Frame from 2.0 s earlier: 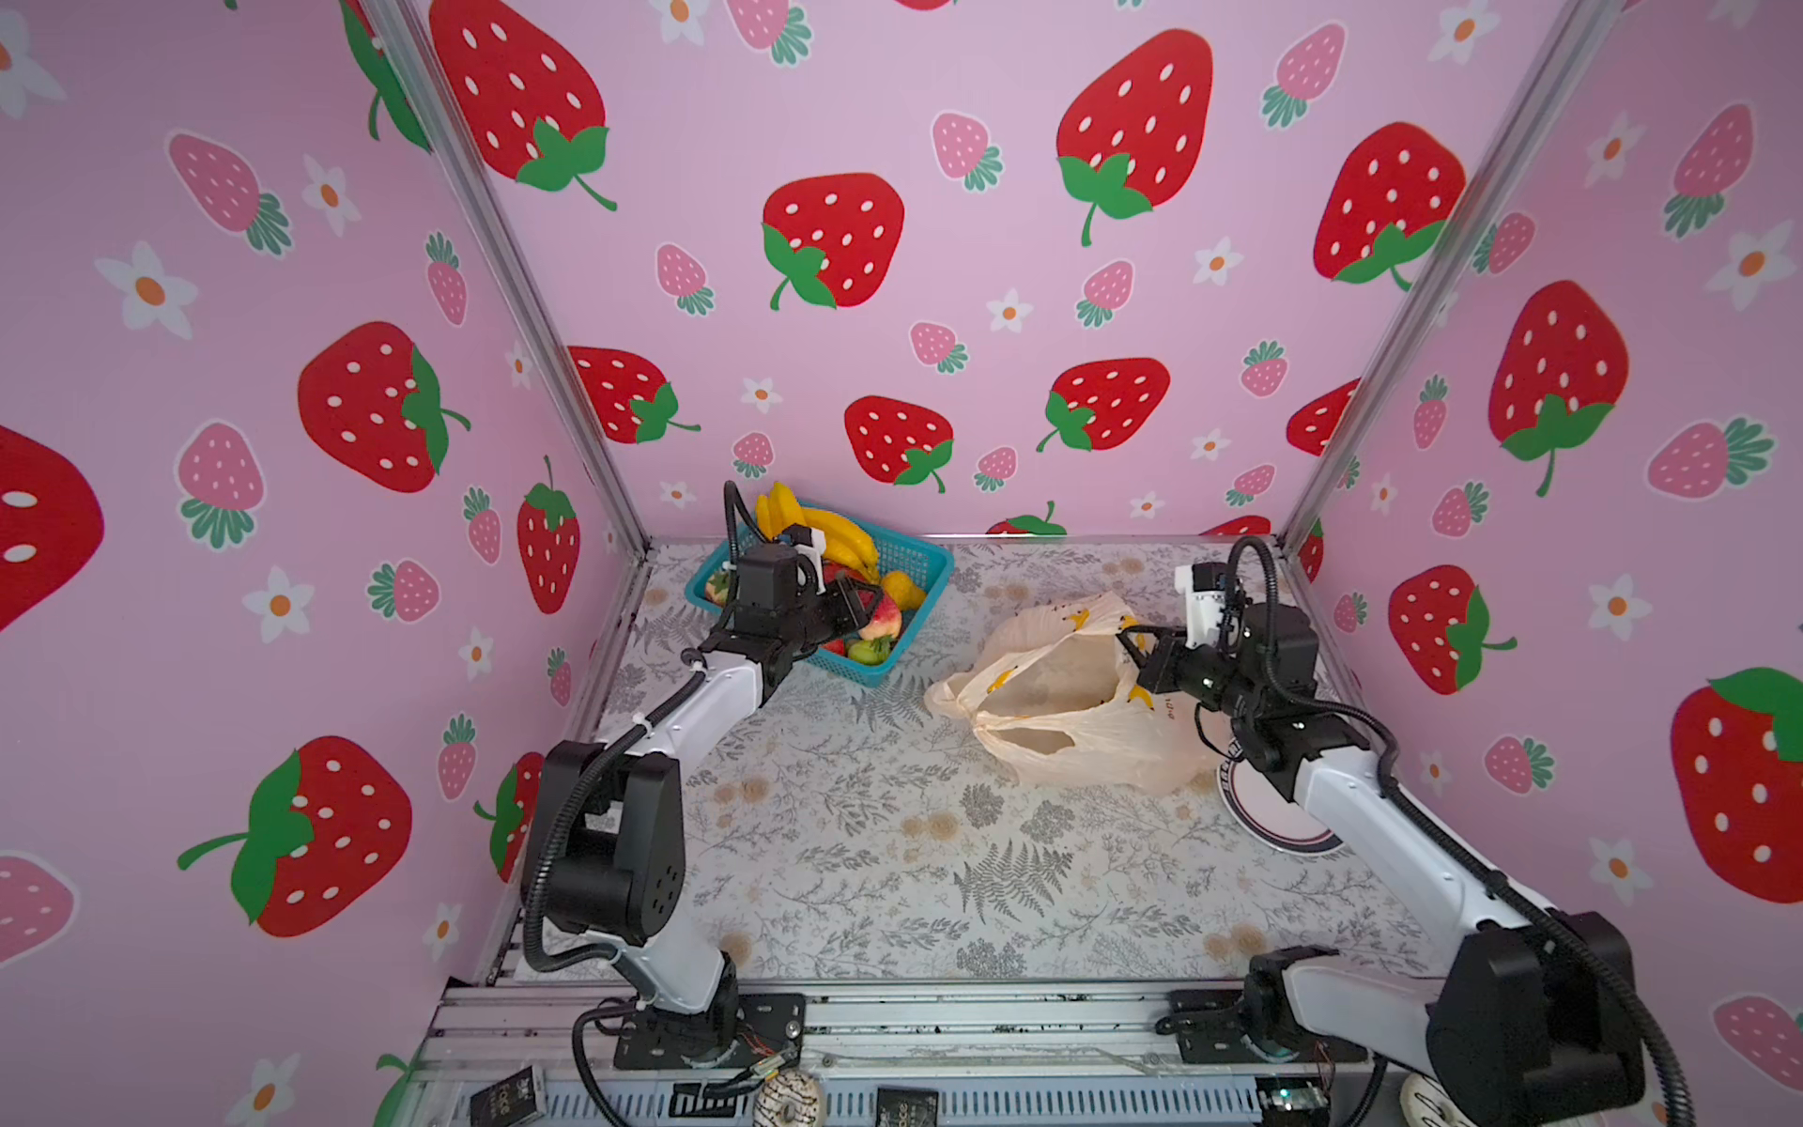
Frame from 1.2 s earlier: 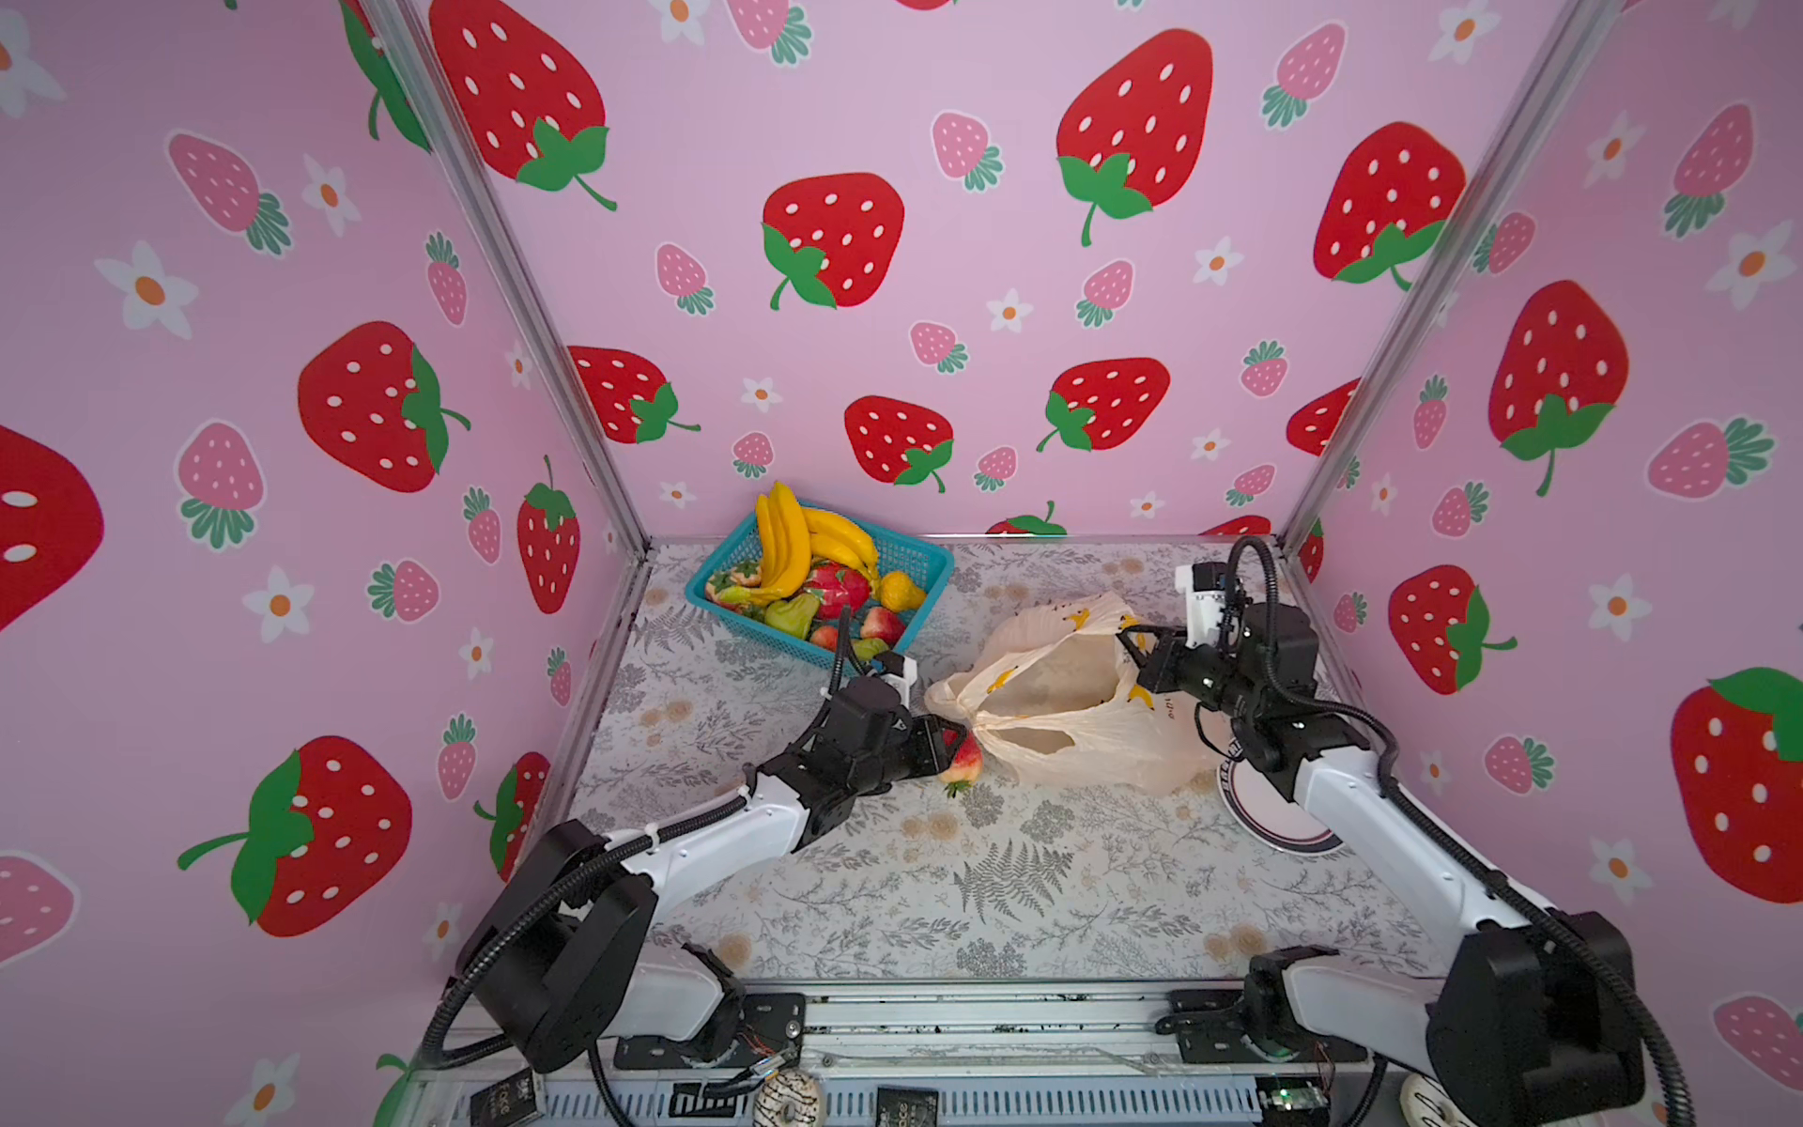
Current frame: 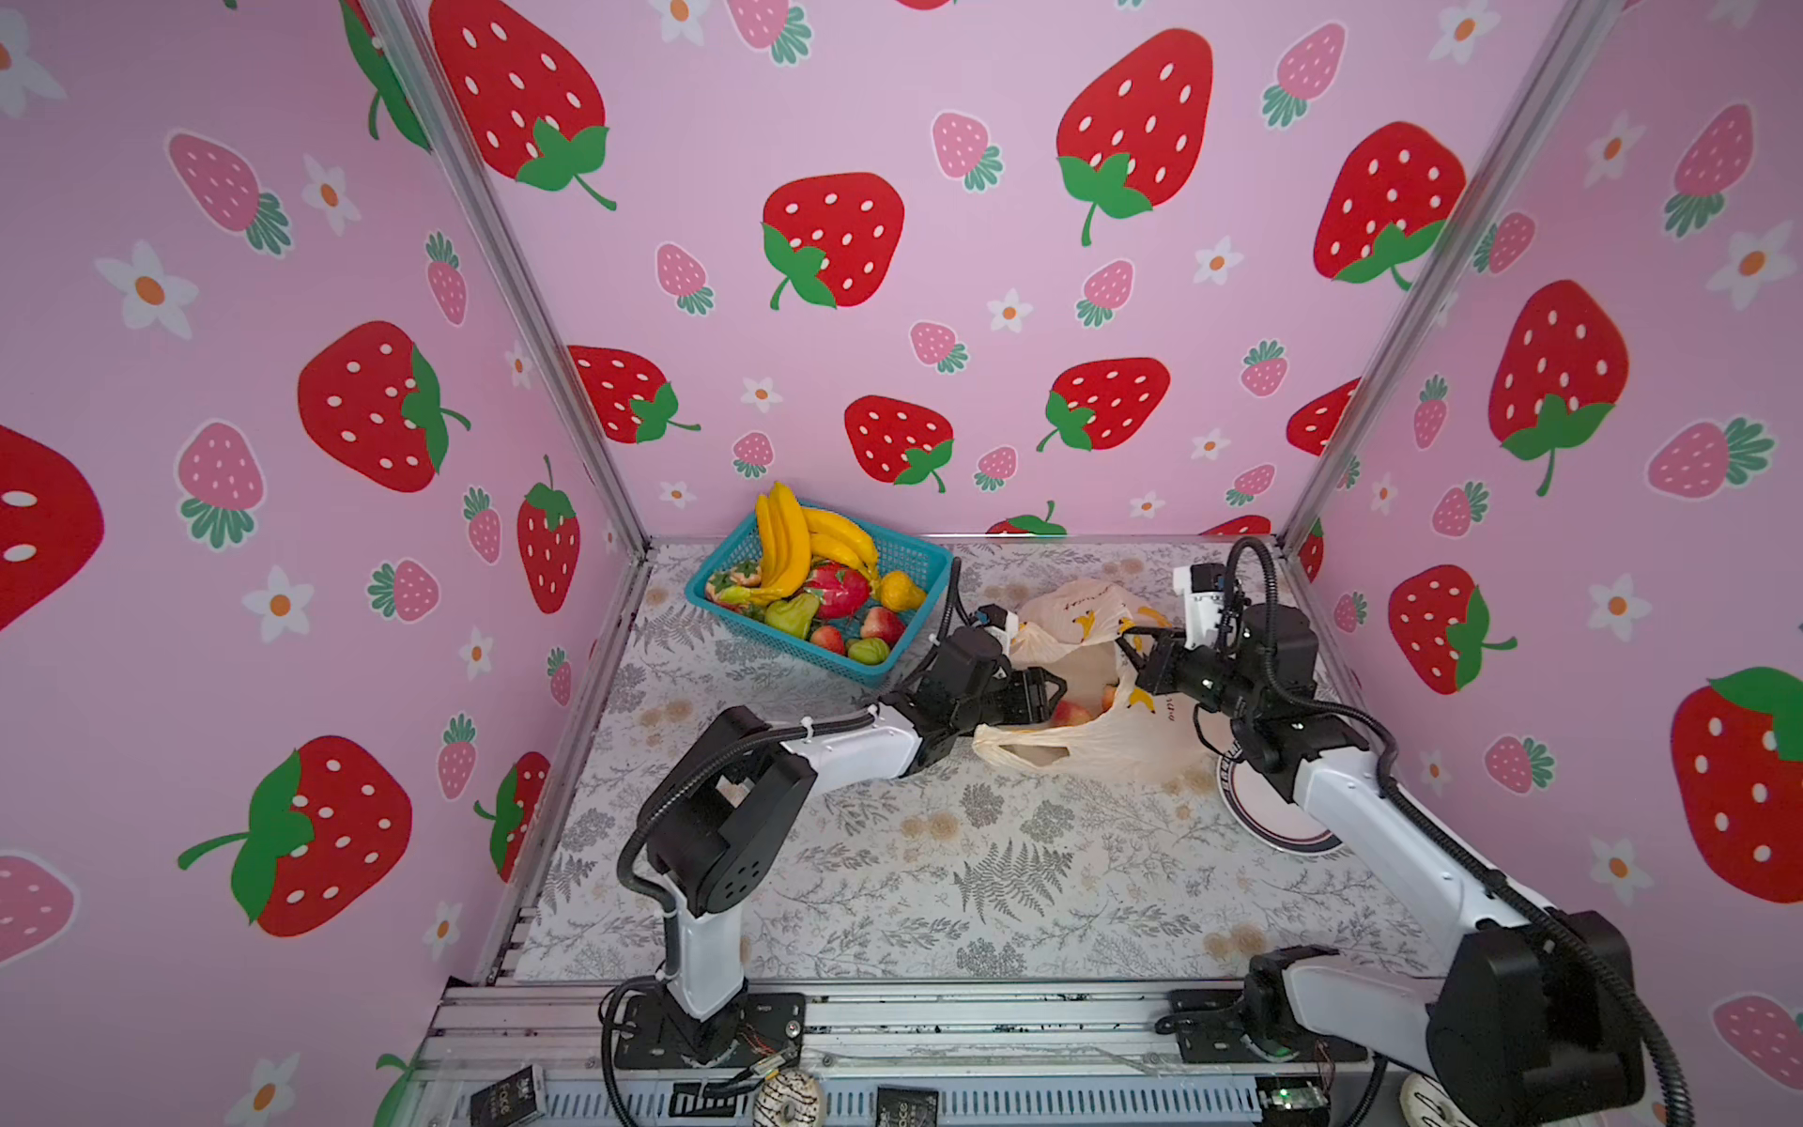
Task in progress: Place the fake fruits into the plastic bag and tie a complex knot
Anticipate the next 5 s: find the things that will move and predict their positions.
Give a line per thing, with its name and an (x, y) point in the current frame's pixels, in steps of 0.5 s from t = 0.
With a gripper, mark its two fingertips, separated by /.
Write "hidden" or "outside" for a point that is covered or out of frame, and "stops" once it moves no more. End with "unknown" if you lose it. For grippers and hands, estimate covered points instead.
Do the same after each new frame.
yellow three-banana bunch: (778, 544) (778, 544) (778, 544) (779, 543) (780, 541) (794, 545) (809, 554) (825, 563) (846, 629) (884, 744) (930, 762)
robot's left gripper: (1031, 688)/(1065, 686) (915, 648)/(957, 652) (724, 595)/(763, 569) (712, 605)/(745, 577) (737, 593)/(758, 574) (743, 595)/(755, 584) (743, 582)/(747, 578) (722, 564)/(727, 560) (772, 635)/(779, 633) (792, 747)/(800, 747) (858, 743)/(865, 744)

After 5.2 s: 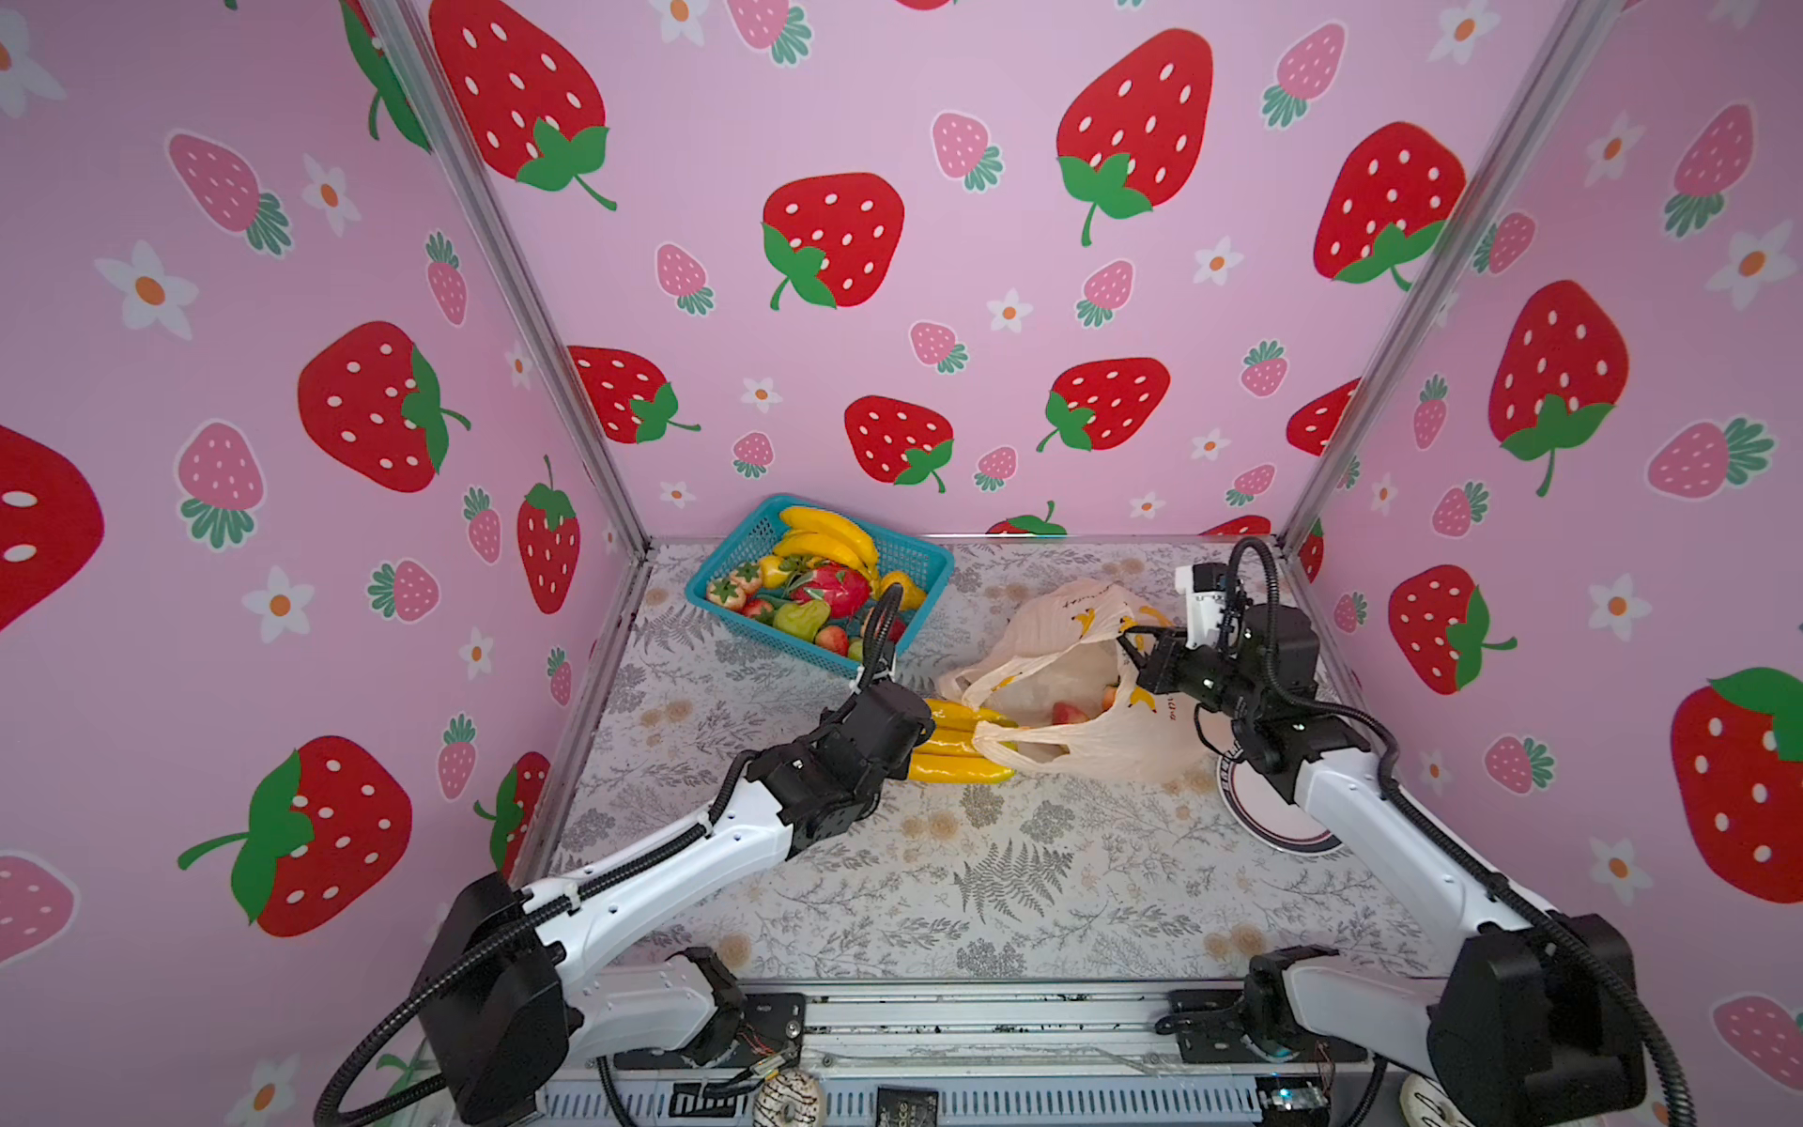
yellow three-banana bunch: (947, 741) (1004, 711) (1052, 689) (1072, 690) stops
robot's left gripper: (872, 711)/(878, 712) (912, 659)/(919, 660) (1011, 667)/(1017, 668) (1056, 684)/(1063, 684) (1033, 674)/(1067, 677) (990, 701)/(1026, 709) (949, 771)/(980, 774) (974, 721)/(1000, 714) (1000, 722)/(1016, 717) (1015, 712)/(1020, 710) (1040, 678)/(1040, 678)
robot's right gripper: (1118, 629)/(1118, 629) (1114, 630)/(1114, 630) (1109, 629)/(1109, 629) (1108, 629)/(1108, 629) (1109, 629)/(1109, 629) (1112, 628)/(1112, 628) (1112, 628)/(1112, 628) (1112, 628)/(1113, 628) (1112, 628)/(1113, 628) (1113, 628)/(1113, 628) (1163, 613)/(1164, 614)

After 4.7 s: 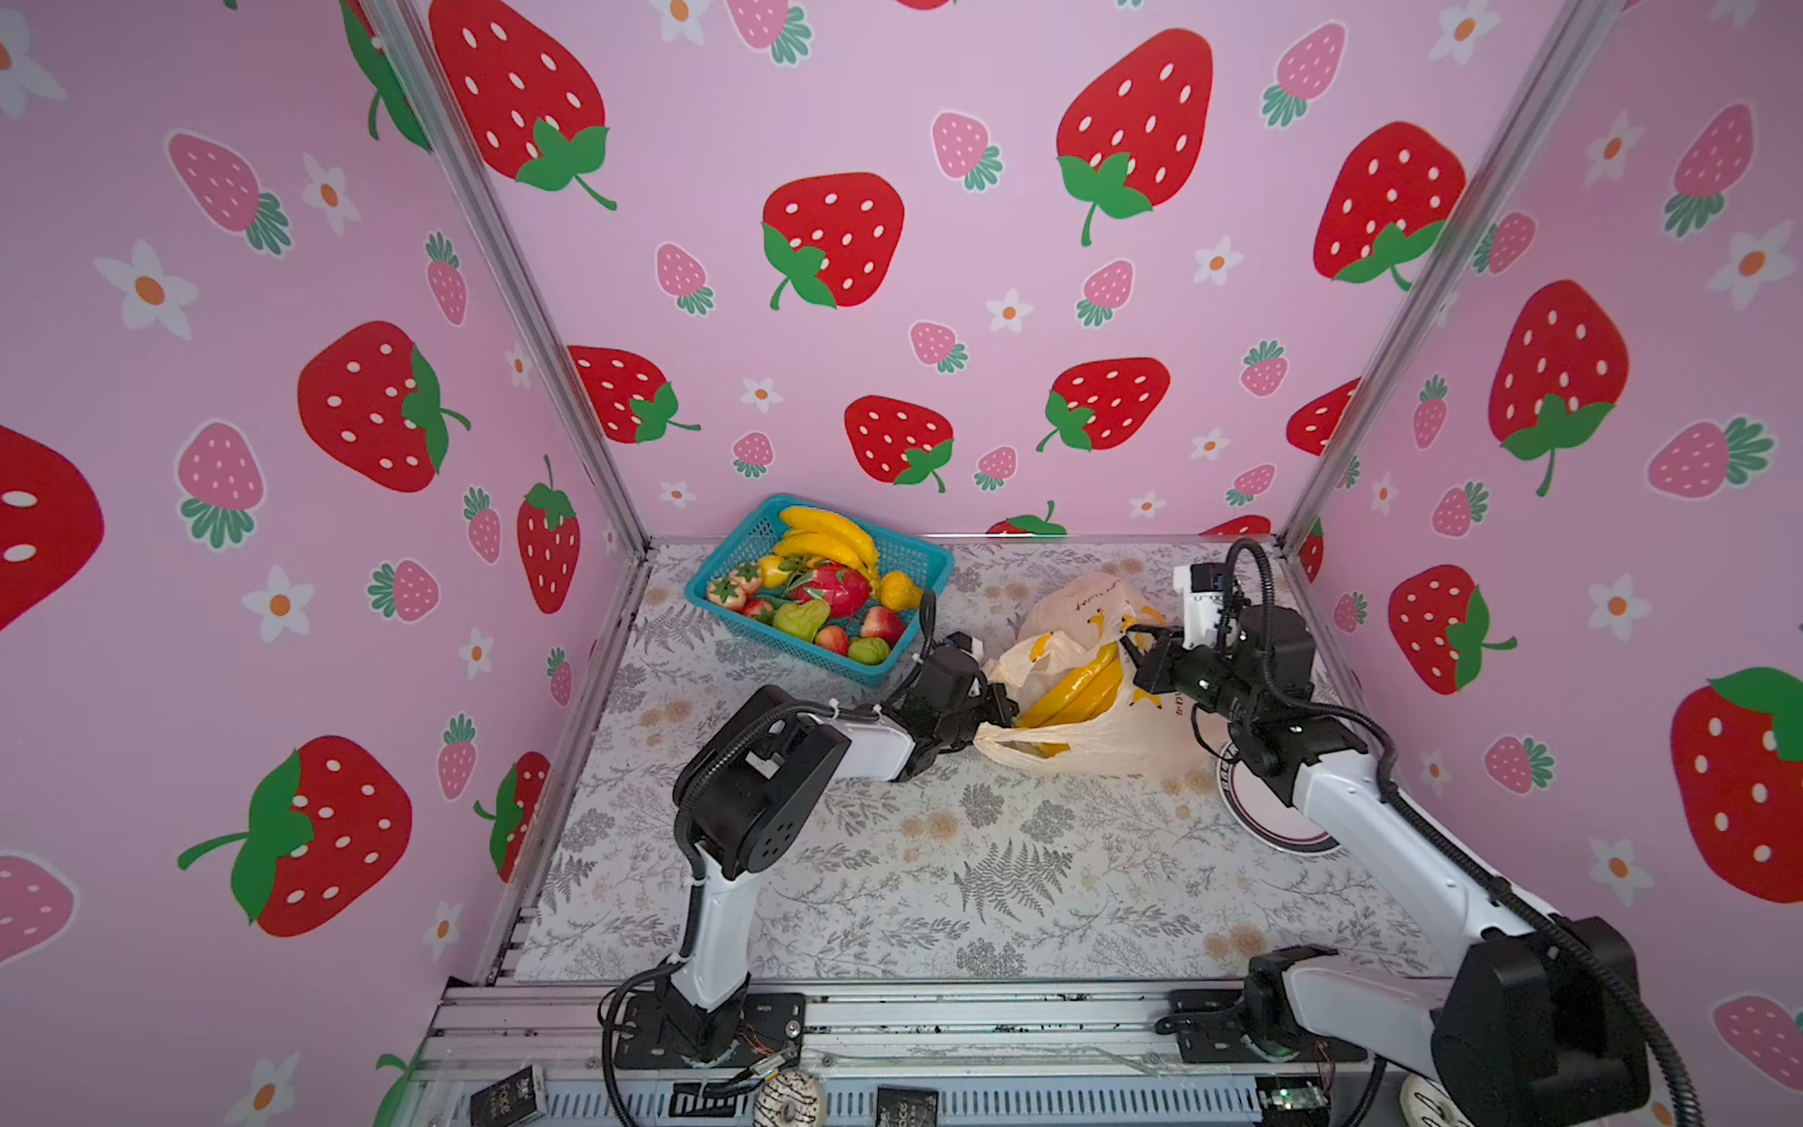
green fake pear: (800, 617) (800, 617) (800, 617) (800, 617) hidden hidden hidden hidden hidden (856, 648) (920, 678)
robot's left gripper: (1019, 709)/(1020, 708) (1043, 666)/(1044, 666) (1010, 658)/(1010, 658) (954, 679)/(973, 673) (820, 596)/(866, 592) (798, 591)/(840, 603) (801, 598)/(836, 613) (801, 601)/(826, 613) (799, 590)/(814, 597) (821, 594)/(838, 596) (908, 689)/(922, 691)
robot's right gripper: (1118, 627)/(1118, 627) (1187, 604)/(1187, 604) (1178, 610)/(1179, 610) (1163, 598)/(1163, 598) (1155, 606)/(1155, 606) stops

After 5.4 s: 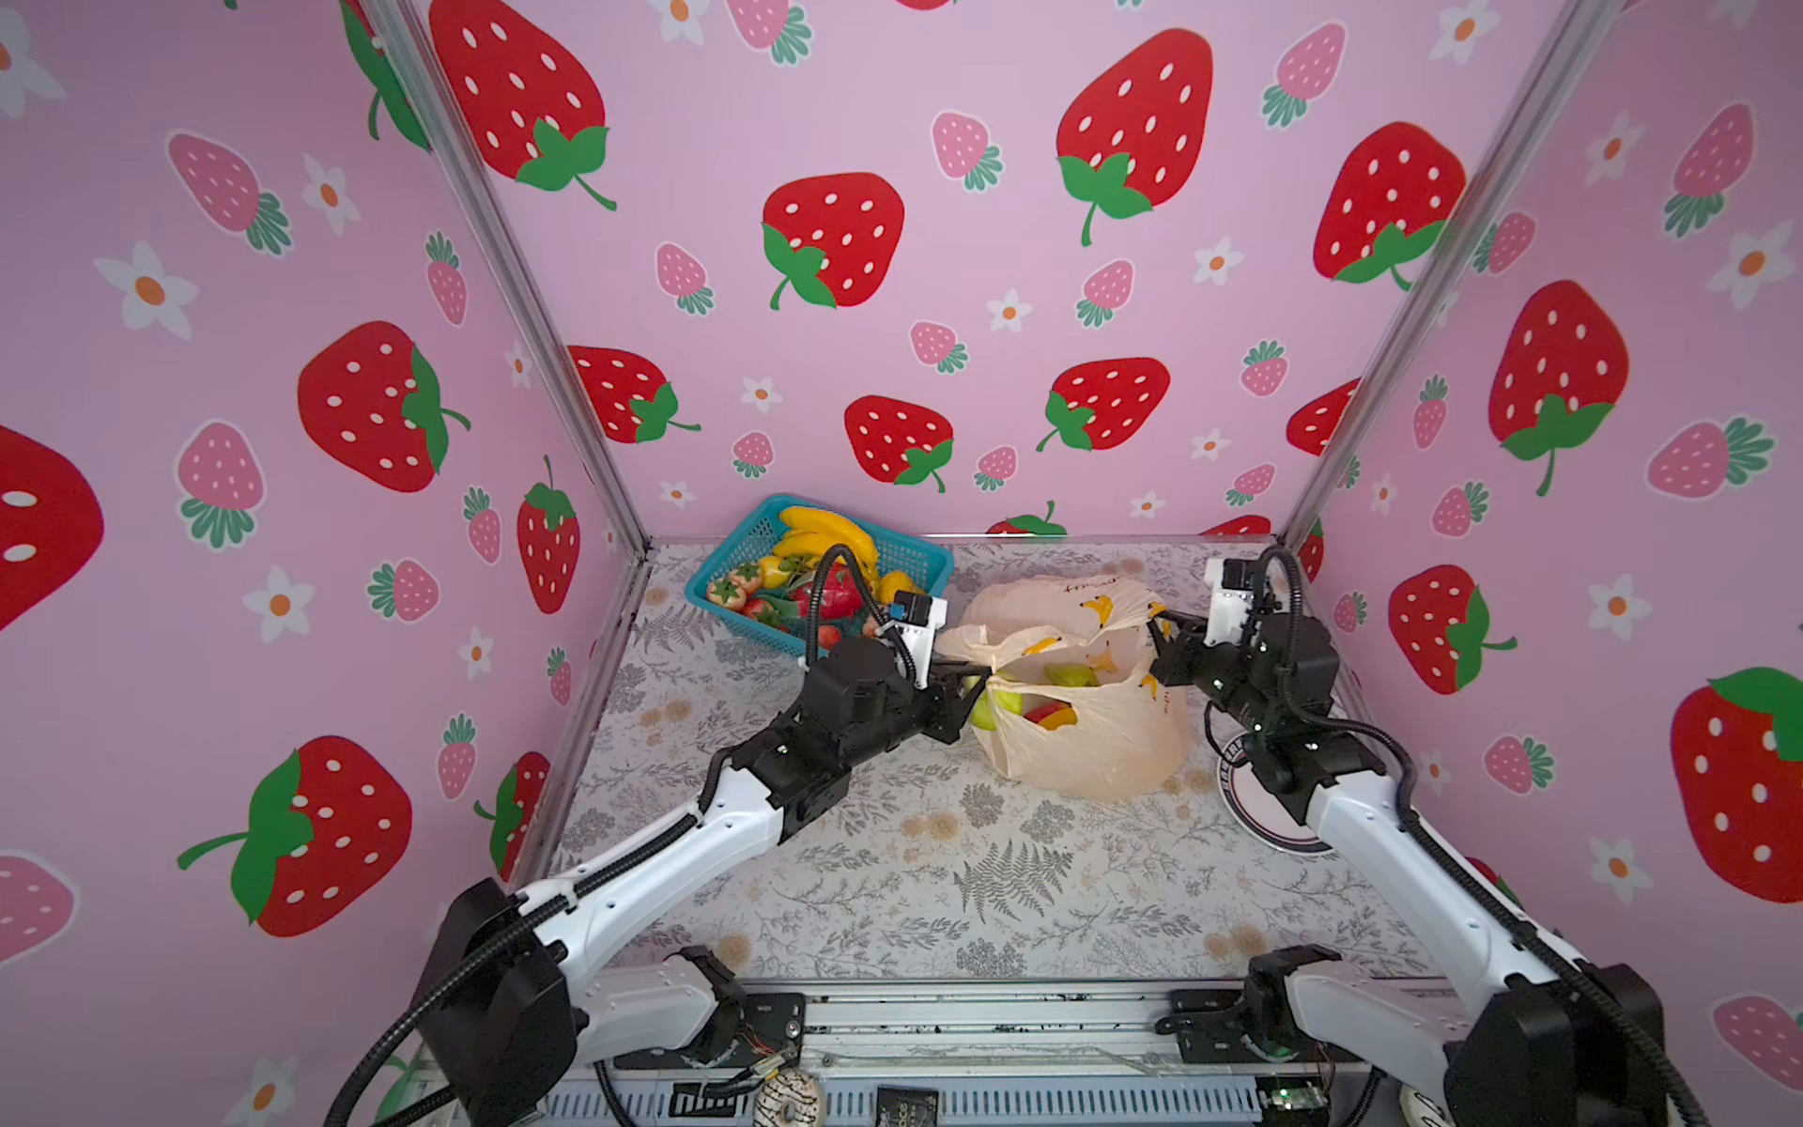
green fake pear: (983, 707) (1040, 696) (1047, 693) (1054, 690) (1040, 686) stops
robot's left gripper: (976, 668)/(990, 672) (1029, 665)/(1045, 670) (1046, 677)/(1075, 686) (1042, 672)/(1081, 686) (971, 672)/(1004, 689) (856, 626)/(898, 630) (801, 610)/(843, 616) (808, 625)/(847, 633) (811, 632)/(849, 640) (813, 622)/(839, 626) (800, 599)/(837, 605)

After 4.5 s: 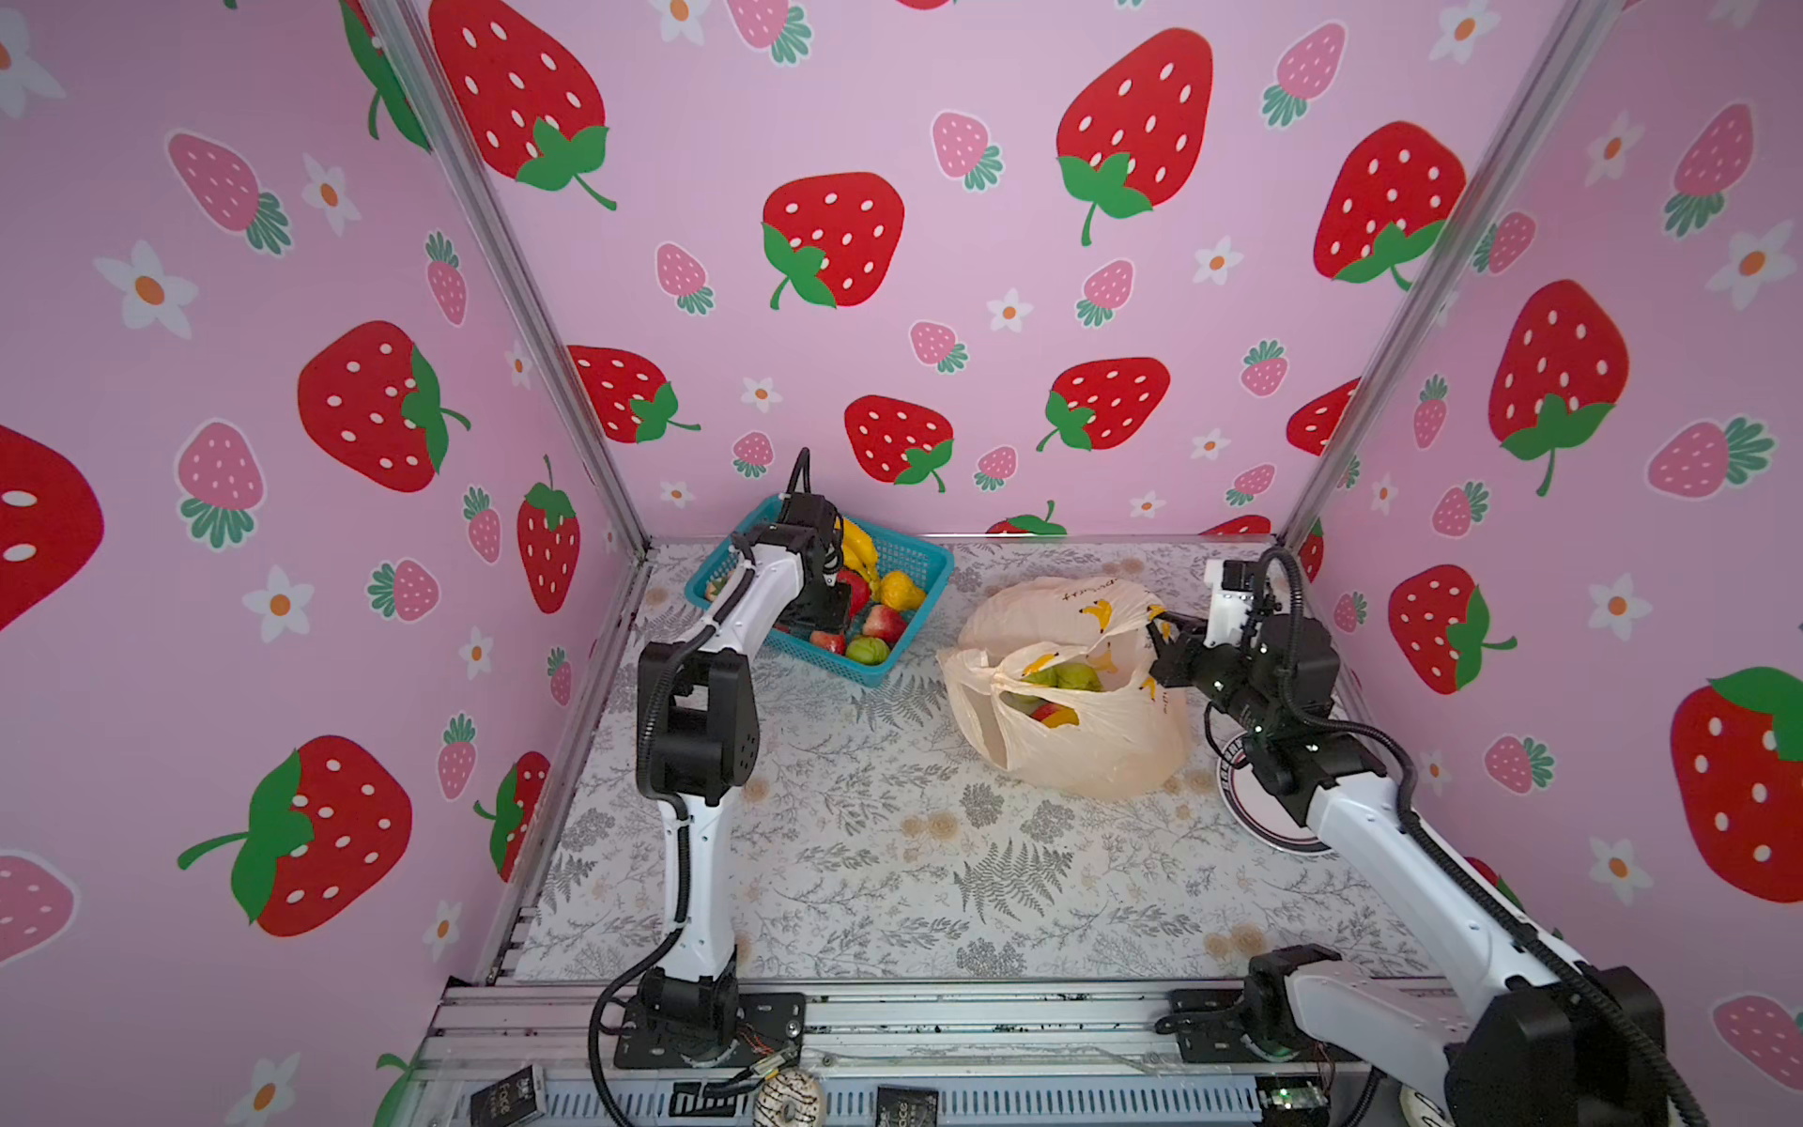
small red fake fruit: (825, 640) (825, 640) (823, 642) (823, 645) (854, 677) (956, 711) (1034, 685) (1056, 707) hidden hidden hidden
robot's left gripper: (813, 622)/(839, 626) (800, 599)/(837, 605) (806, 635)/(845, 642) (813, 642)/(842, 647) (803, 617)/(837, 620) (958, 686)/(986, 697) (1033, 674)/(1062, 682) (1033, 677)/(1075, 691) (1007, 680)/(1050, 702) (930, 698)/(974, 716) (939, 666)/(982, 703)

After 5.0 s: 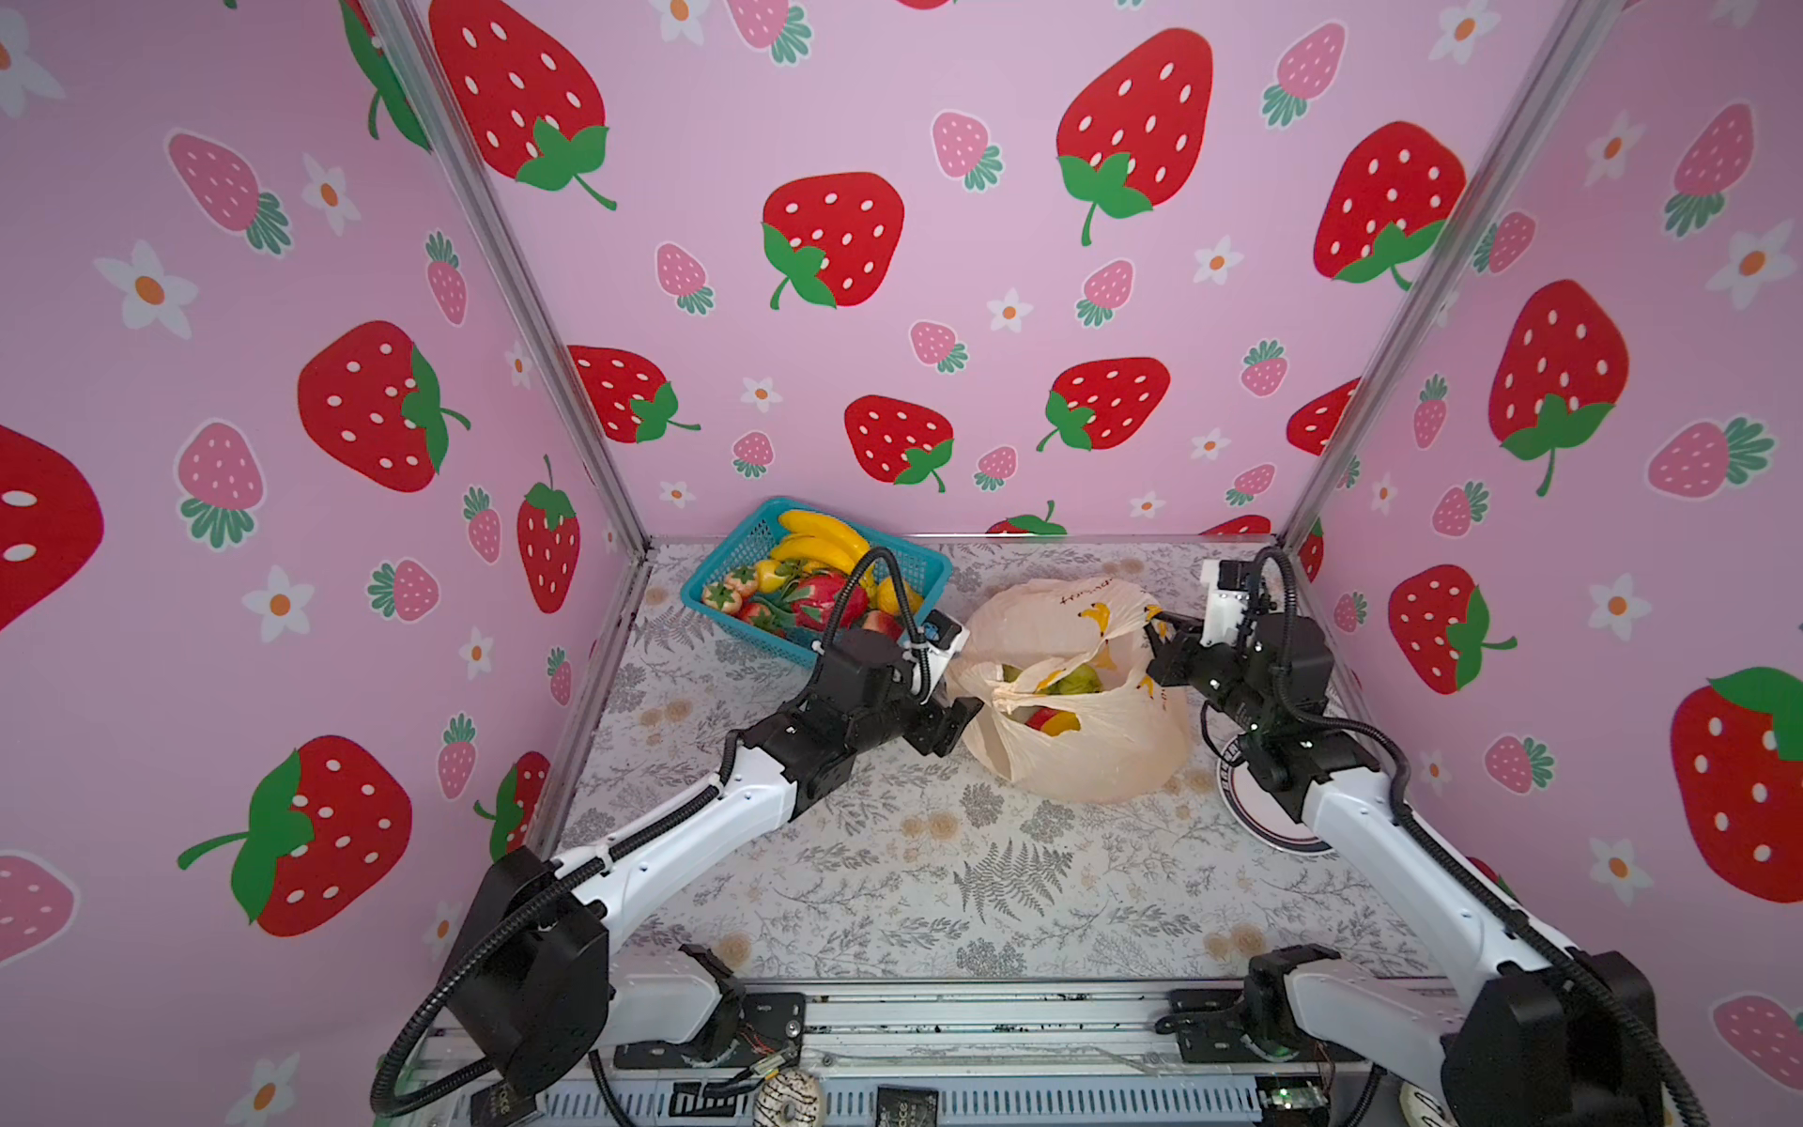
beige plastic bag: (1073, 687) (1082, 687) (1082, 690) (1009, 679) (1001, 683) (997, 685) (997, 685) (1038, 712) (1041, 718) (1028, 711) (1014, 702)
green fake pear: (1037, 696) (1040, 693) (1034, 685) (997, 696) (995, 696) (993, 696) (987, 696) hidden hidden hidden hidden
robot's left gripper: (939, 666)/(982, 703) (1005, 642)/(1033, 688) (1036, 660)/(1039, 664) (980, 646)/(981, 647) (966, 648)/(967, 648) (954, 656)/(955, 656) (948, 652)/(949, 653) (911, 621)/(912, 621) (894, 610)/(896, 610) (890, 615)/(900, 617) (850, 590)/(895, 618)
robot's right gripper: (1144, 612)/(1144, 612) (1142, 614)/(1143, 614) (1126, 603)/(1126, 603) (1004, 552)/(1033, 552) (1039, 624)/(1093, 598) (996, 776)/(1036, 731) (1025, 753)/(1041, 738) (1136, 608)/(1137, 607) (1150, 556)/(1150, 556) (1106, 556)/(1106, 556) (1072, 525)/(1072, 525)

